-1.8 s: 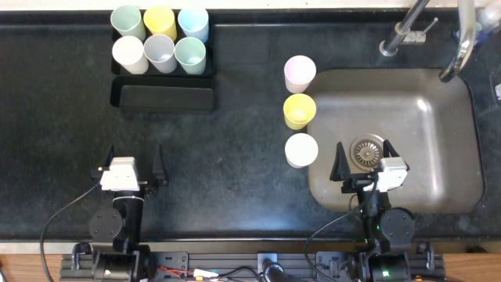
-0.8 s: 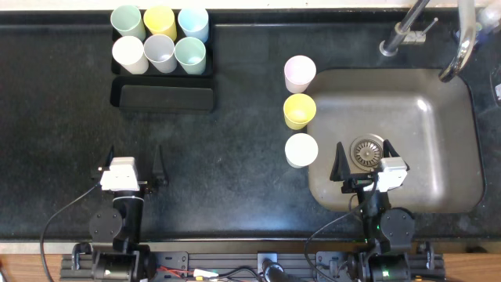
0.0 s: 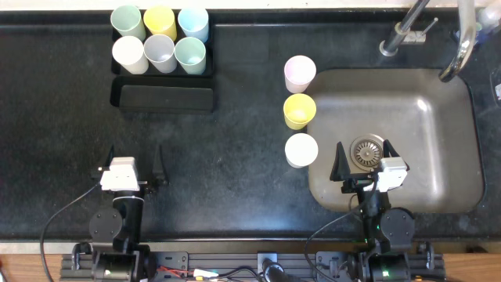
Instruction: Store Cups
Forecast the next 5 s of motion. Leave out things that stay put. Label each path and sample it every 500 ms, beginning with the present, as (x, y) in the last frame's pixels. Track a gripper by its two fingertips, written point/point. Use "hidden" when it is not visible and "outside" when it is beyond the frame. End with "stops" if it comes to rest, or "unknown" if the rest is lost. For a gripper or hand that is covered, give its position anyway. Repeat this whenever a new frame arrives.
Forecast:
pink cup: (300, 74) (300, 74) (300, 74) (300, 74) (291, 67) (268, 52) (245, 37) (132, 17) (126, 85) (129, 85) (123, 86)
robot's left gripper: (112, 144)/(154, 143) (125, 84)/(170, 94) (241, 20)/(283, 20) (270, 52)/(309, 50) (263, 68)/(300, 64) (262, 74)/(298, 70) (274, 64)/(274, 64) (115, 31)/(116, 30) (109, 95)/(110, 94) (114, 94)/(114, 94) (105, 95)/(106, 94)

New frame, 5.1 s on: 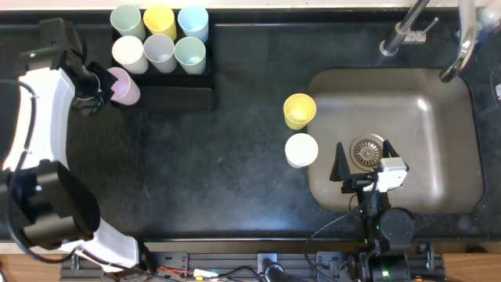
yellow cup: (299, 111) (299, 111) (299, 111) (299, 111) (299, 111) (297, 110) (294, 108) (273, 101) (177, 72) (158, 72) (158, 81)
robot's left gripper: (106, 95)/(107, 95) (110, 95)/(110, 95) (103, 108)/(120, 85) (101, 95)/(125, 64) (250, 69)/(290, 61) (272, 102)/(310, 97) (265, 112)/(299, 107) (273, 101)/(274, 101) (150, 71)/(151, 71) (144, 81)/(145, 81) (144, 88)/(144, 87)

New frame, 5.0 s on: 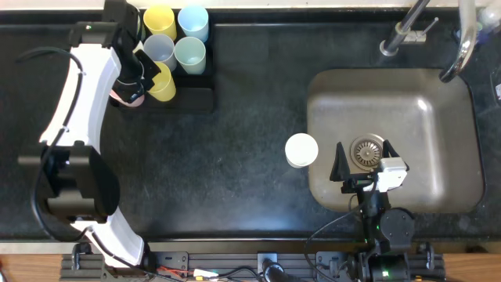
robot's left gripper: (144, 88)/(144, 87) (146, 92)/(147, 92) (147, 94)/(147, 93) (132, 107)/(160, 83) (91, 136)/(129, 103) (94, 112)/(140, 110) (125, 144)/(165, 146) (122, 143)/(163, 145) stops
robot's right gripper: (343, 144)/(386, 142) (343, 144)/(386, 142) (343, 144)/(386, 142) (343, 144)/(386, 142) (343, 144)/(386, 142) (342, 145)/(386, 142) (342, 145)/(386, 142) (342, 145)/(386, 142) (342, 145)/(386, 142) (341, 146)/(384, 143) (345, 144)/(395, 136)

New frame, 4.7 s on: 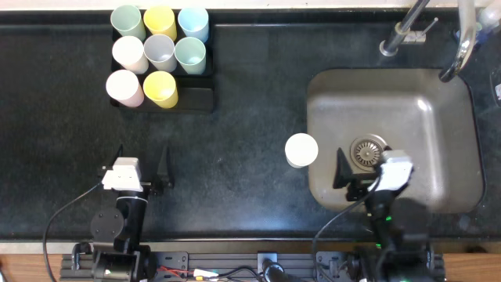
white cup: (301, 150) (301, 150) (301, 151) (300, 153) (298, 156) (229, 95) (189, 65) (193, 80) (194, 88) stops
robot's right gripper: (343, 152)/(387, 149) (325, 156)/(369, 141) (311, 152)/(344, 131) (309, 154)/(338, 134) (315, 150)/(315, 150) (240, 43)/(240, 43) (212, 65)/(212, 65) (208, 73)/(208, 73) (210, 80)/(210, 80) (211, 82)/(211, 82) (212, 86)/(213, 85)

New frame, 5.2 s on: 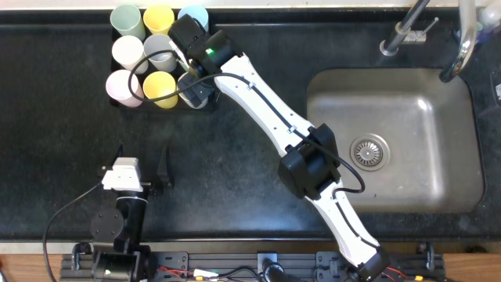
robot's right gripper: (198, 95)/(222, 70) (196, 84)/(224, 57) (274, 30)/(320, 14) (331, 107)/(377, 106) (362, 100)/(411, 105) (385, 122)/(433, 135) (381, 140)/(427, 152) (377, 139)/(422, 151) (353, 141)/(397, 143) stops

